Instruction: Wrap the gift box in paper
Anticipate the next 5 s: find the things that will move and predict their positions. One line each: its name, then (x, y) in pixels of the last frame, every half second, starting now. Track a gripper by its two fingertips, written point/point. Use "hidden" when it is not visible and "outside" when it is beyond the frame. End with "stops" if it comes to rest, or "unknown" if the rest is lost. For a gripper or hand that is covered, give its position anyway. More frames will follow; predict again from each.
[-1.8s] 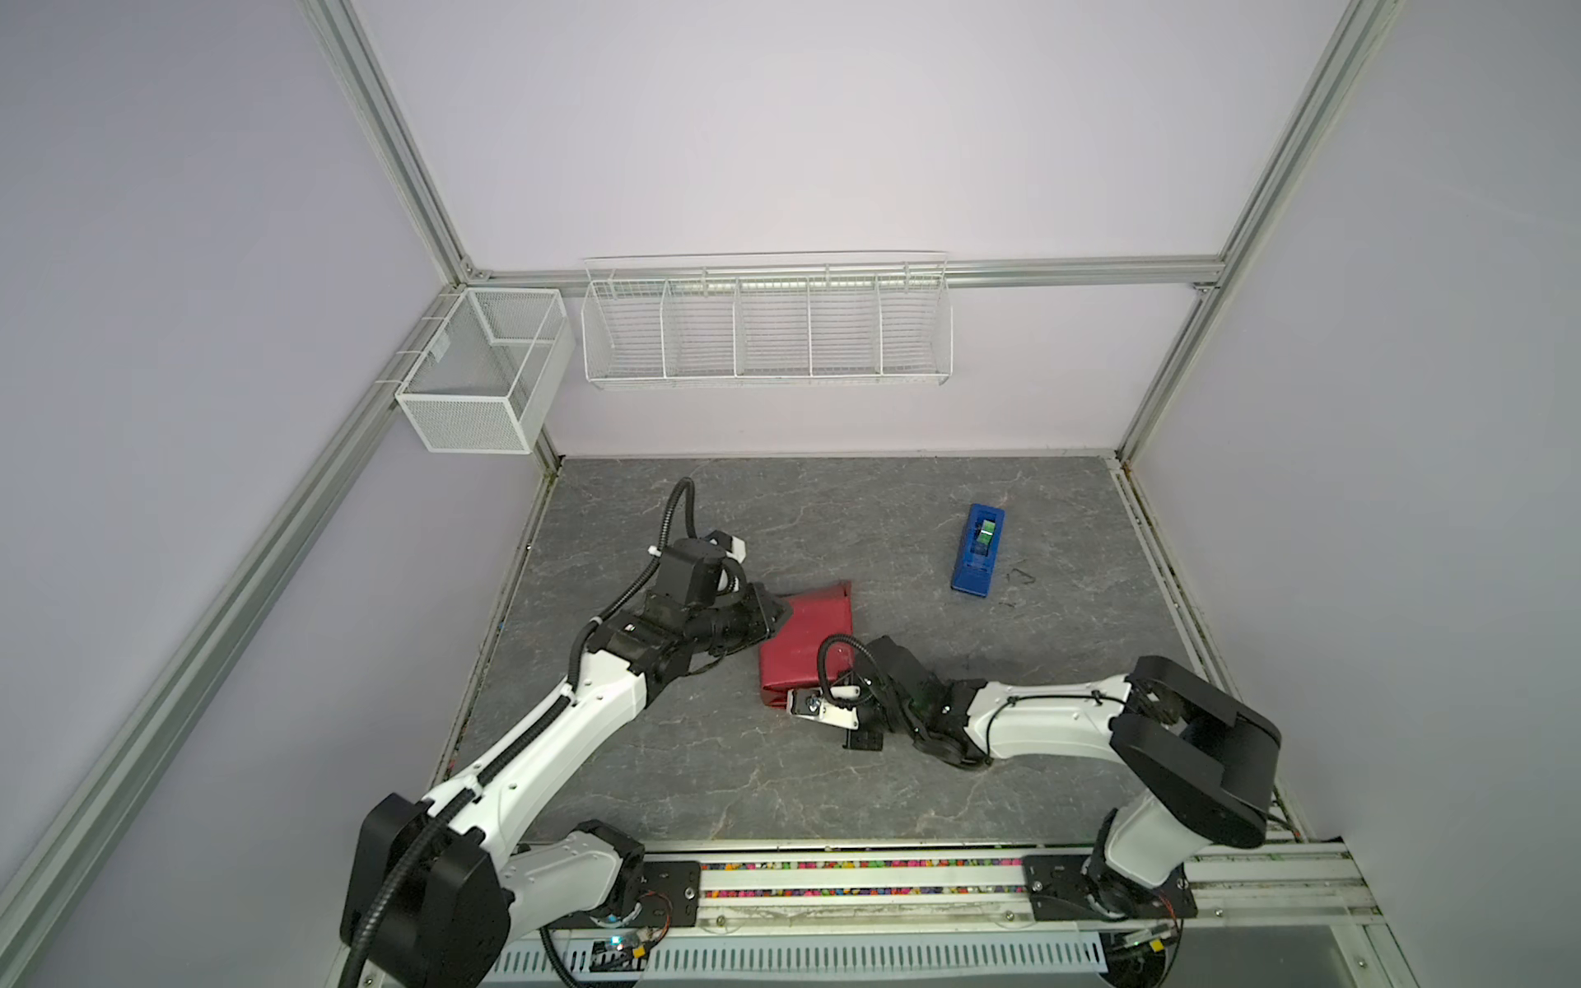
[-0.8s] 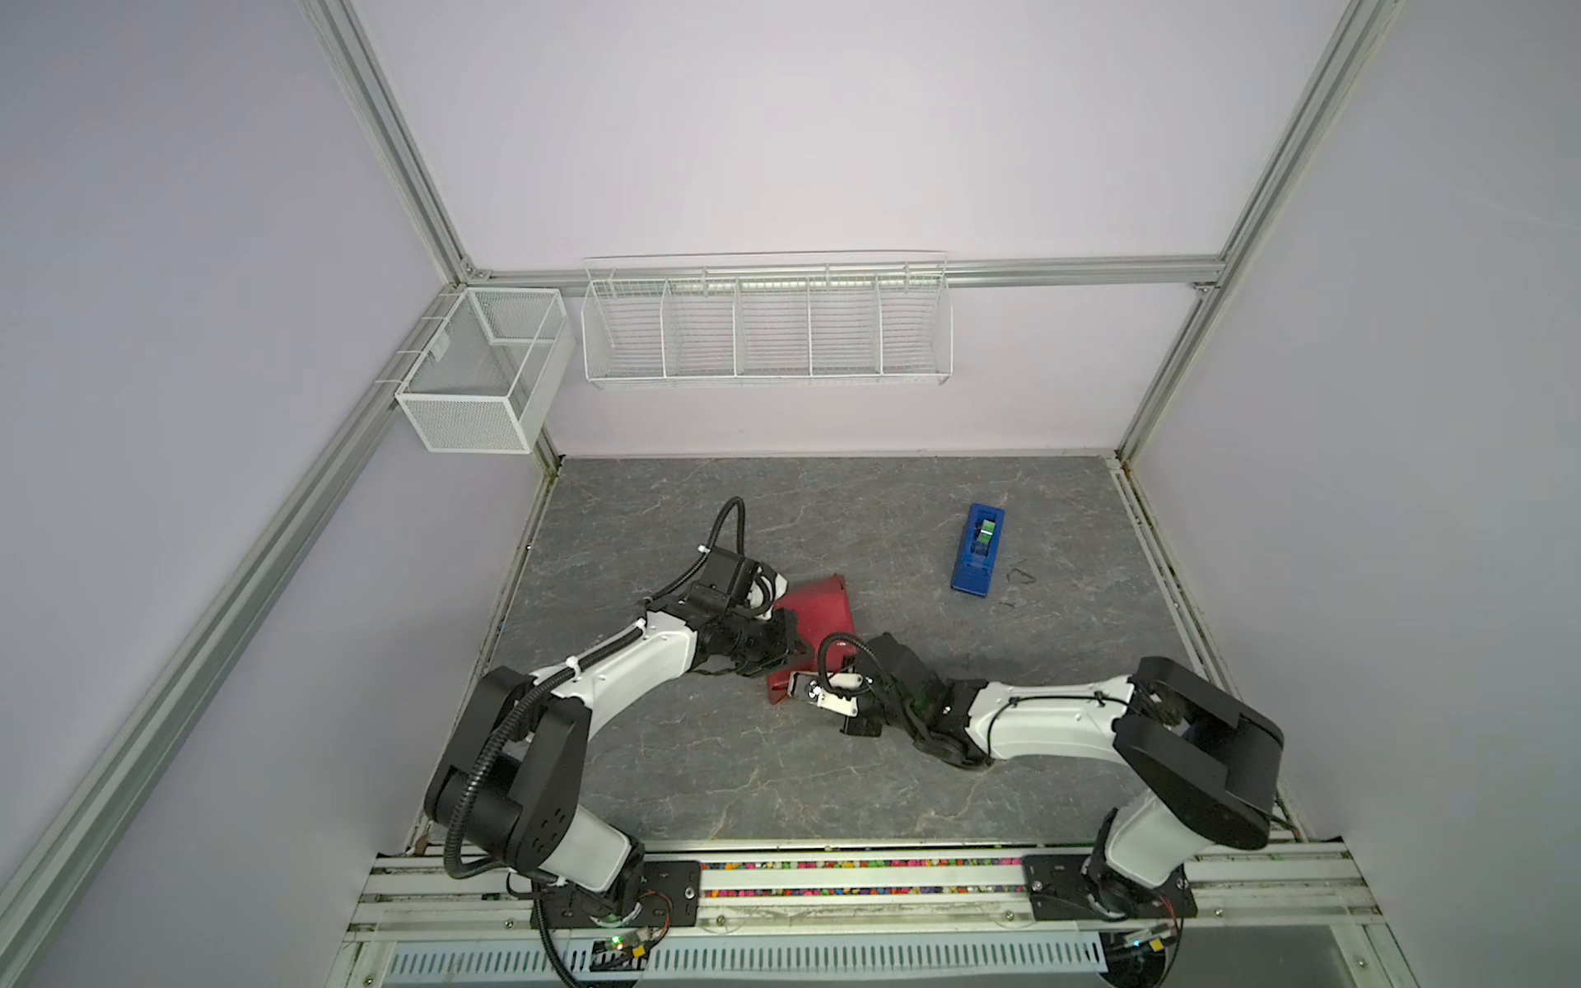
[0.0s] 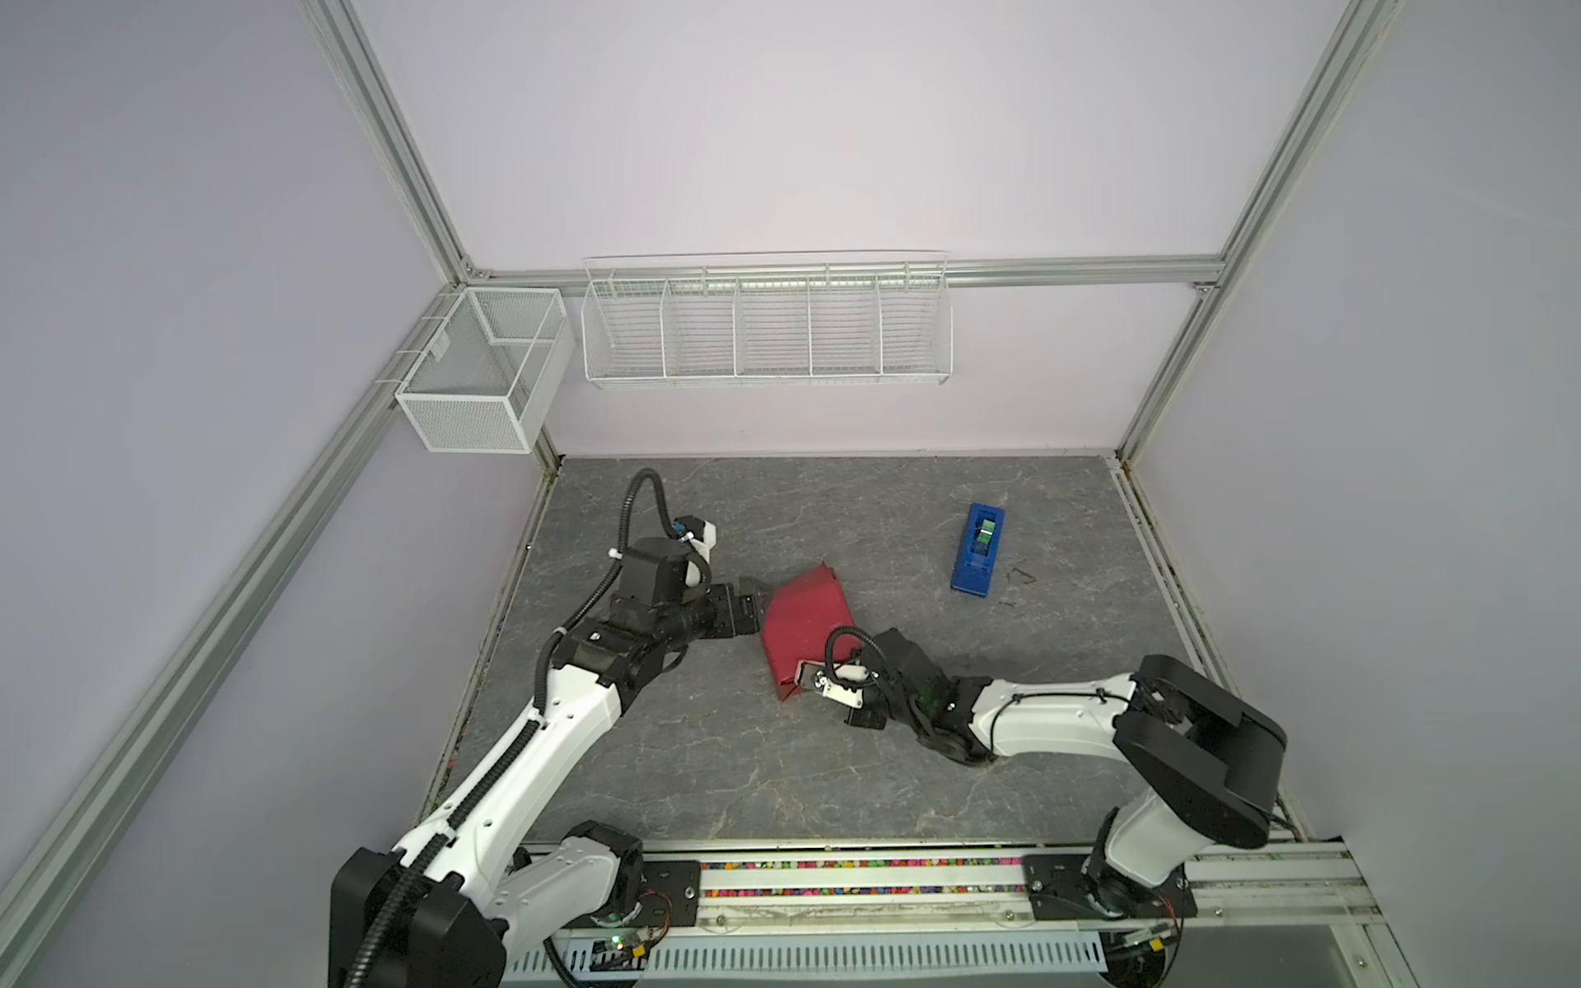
left gripper: (763, 627)/(763, 590) (778, 684)/(790, 647) (800, 706)/(795, 687) (819, 697)/(805, 685) (830, 690)/(814, 678) (833, 682)/(818, 672) stops
right gripper: (808, 689)/(810, 677) (813, 682)/(815, 669) (823, 684)/(825, 672) (828, 684)/(831, 672) (833, 683)/(837, 671) (850, 677)/(857, 664) (852, 687)/(860, 674) (850, 674)/(857, 664) (850, 672)/(857, 662) (850, 672)/(858, 662) (863, 660)/(870, 650)

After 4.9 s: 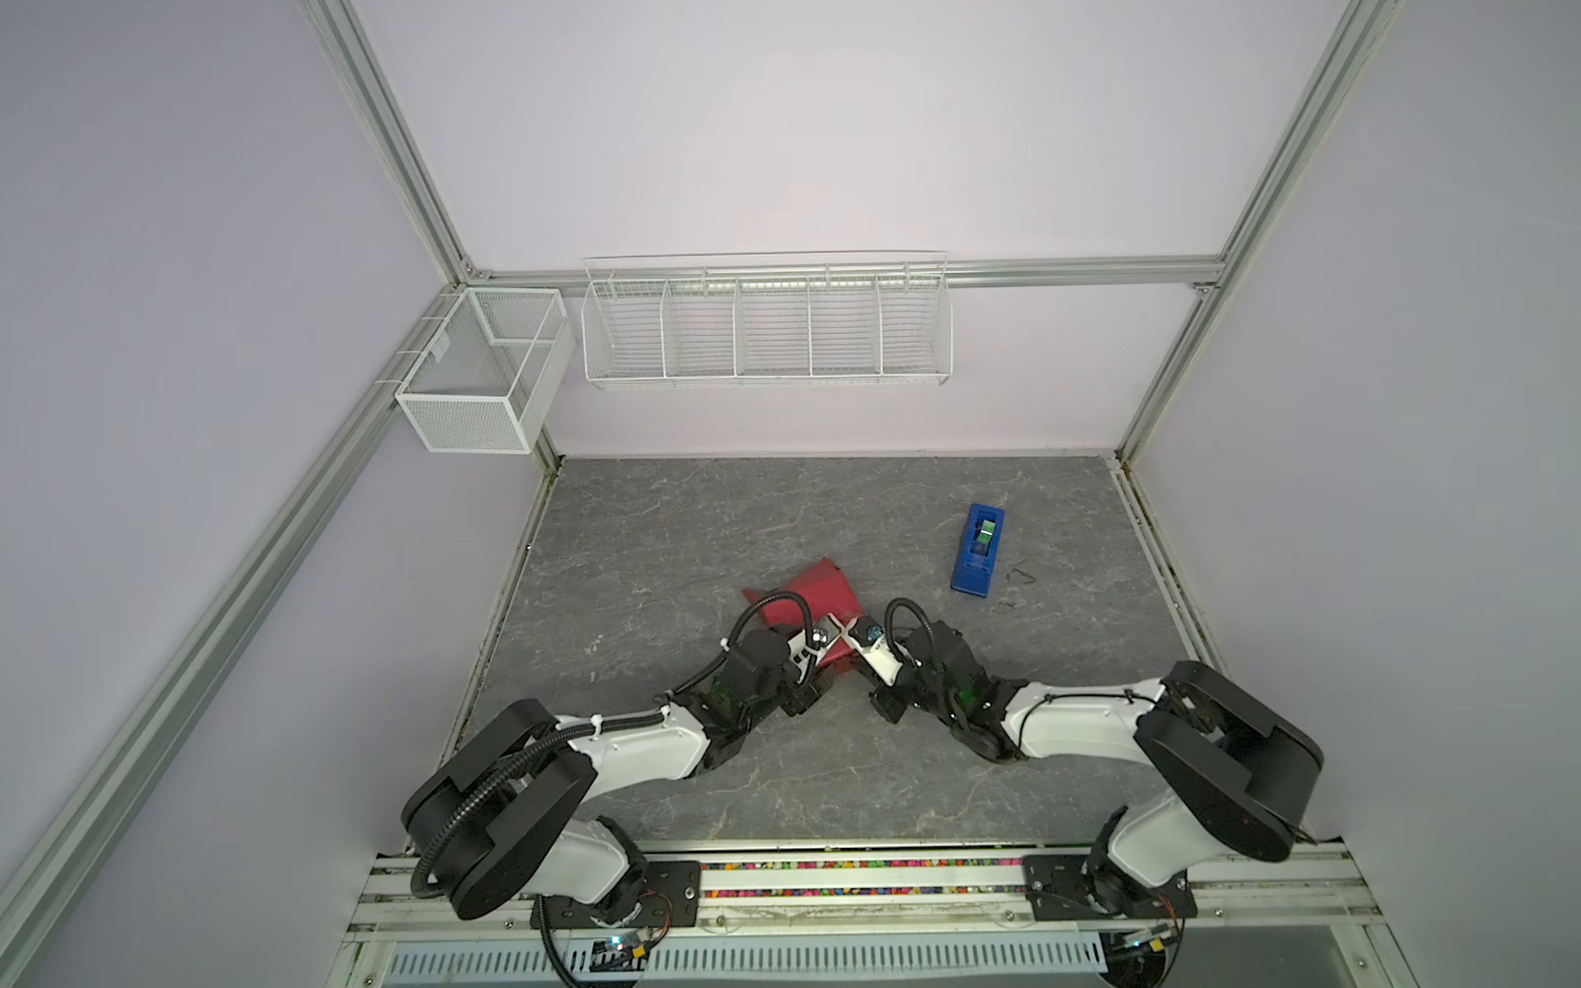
right gripper: (852, 669)/(860, 659) (931, 599)/(936, 589) (1005, 534)/(1008, 524) (994, 541)/(996, 530) (982, 548)/(985, 536) (980, 551)/(981, 543) (978, 555)/(978, 550) (968, 571)/(968, 566) (963, 598)/(963, 593) (958, 600)/(958, 595) (885, 634)/(885, 629)

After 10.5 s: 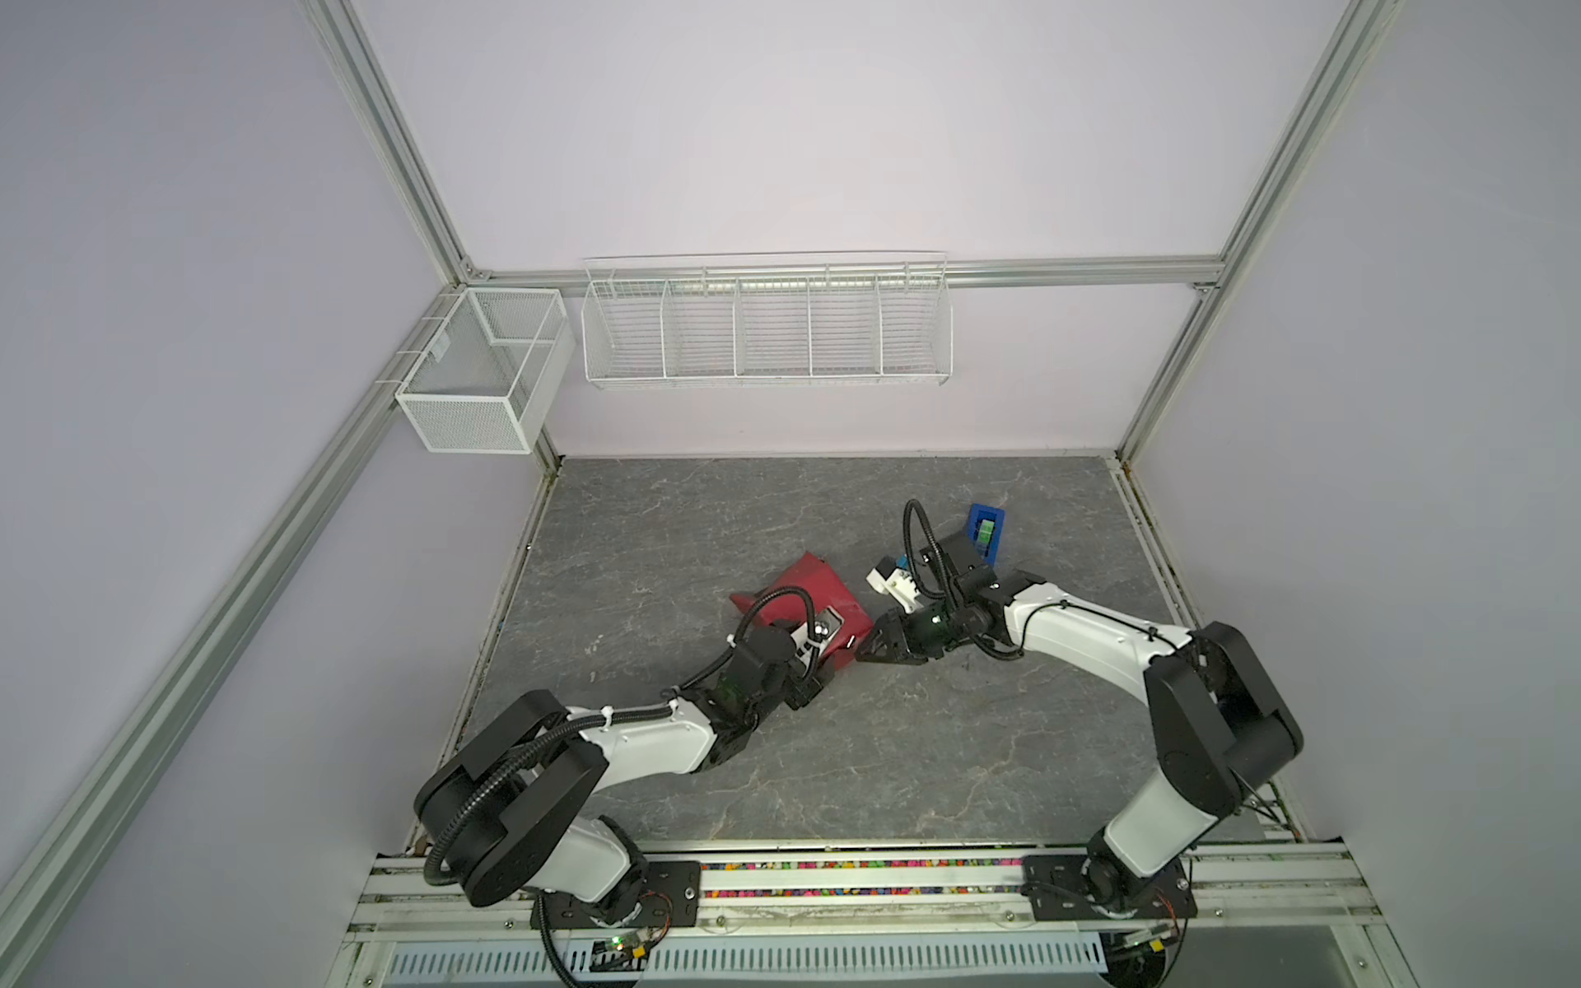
right gripper: (852, 655)/(852, 650) (860, 640)/(860, 635) (850, 599)/(850, 594) (824, 578)/(824, 573) (828, 610)/(828, 605) (833, 640)/(833, 635) (833, 645)/(833, 640) (836, 638)/(836, 633) (861, 620)/(861, 615) (882, 607)/(882, 602) (865, 604)/(865, 599)

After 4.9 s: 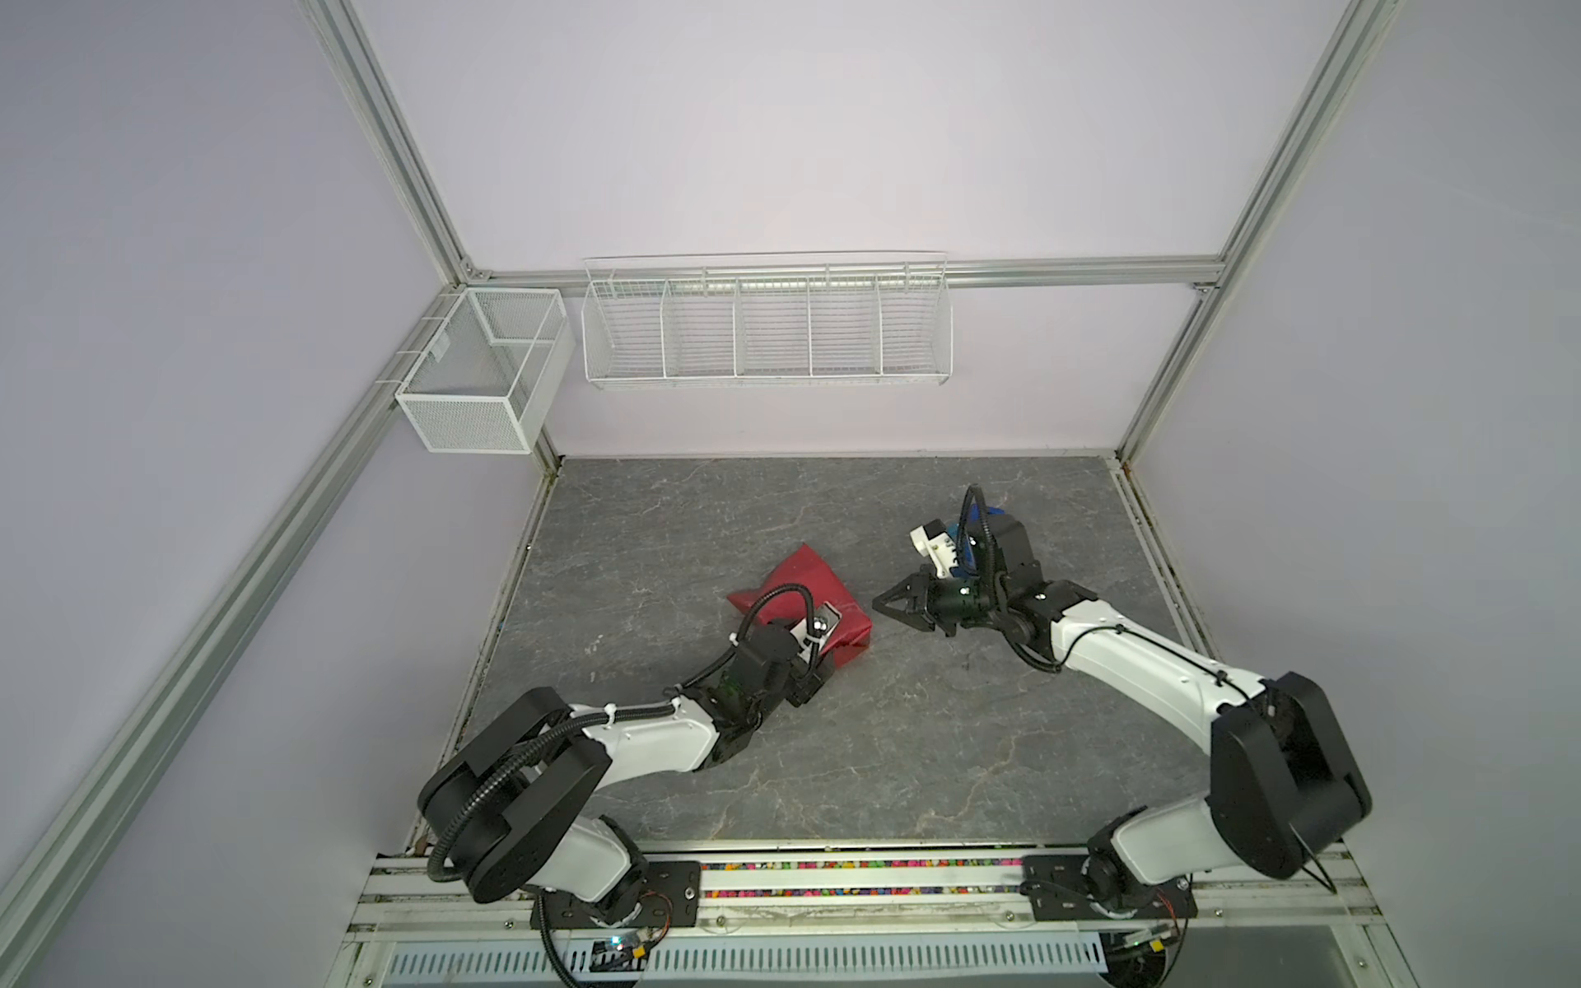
right gripper: (872, 605)/(872, 600) (837, 600)/(837, 595) (825, 606)/(825, 601) (828, 630)/(828, 625) (832, 638)/(832, 633) (834, 648)/(834, 643) (841, 654)/(841, 649) (844, 654)/(844, 649) (847, 640)/(847, 635) (855, 609)/(855, 605) (831, 608)/(831, 603)

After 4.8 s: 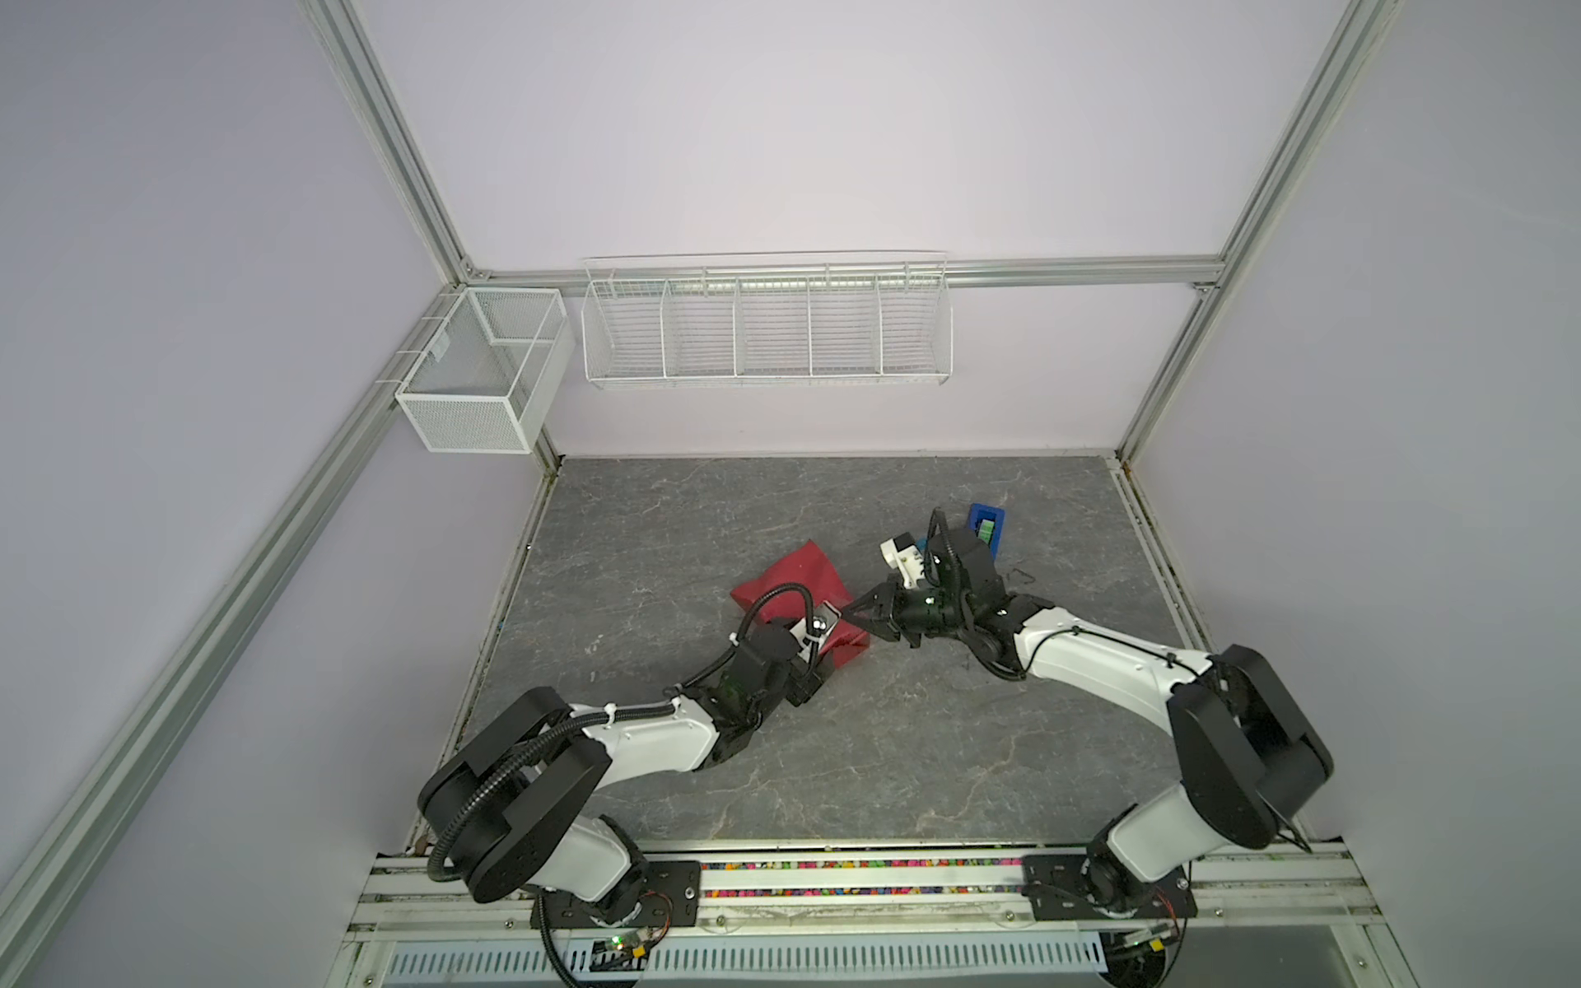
right gripper: (840, 615)/(840, 610) (820, 598)/(820, 593) (809, 588)/(809, 583) (815, 596)/(815, 591) (826, 621)/(826, 616) (833, 644)/(833, 639) stops

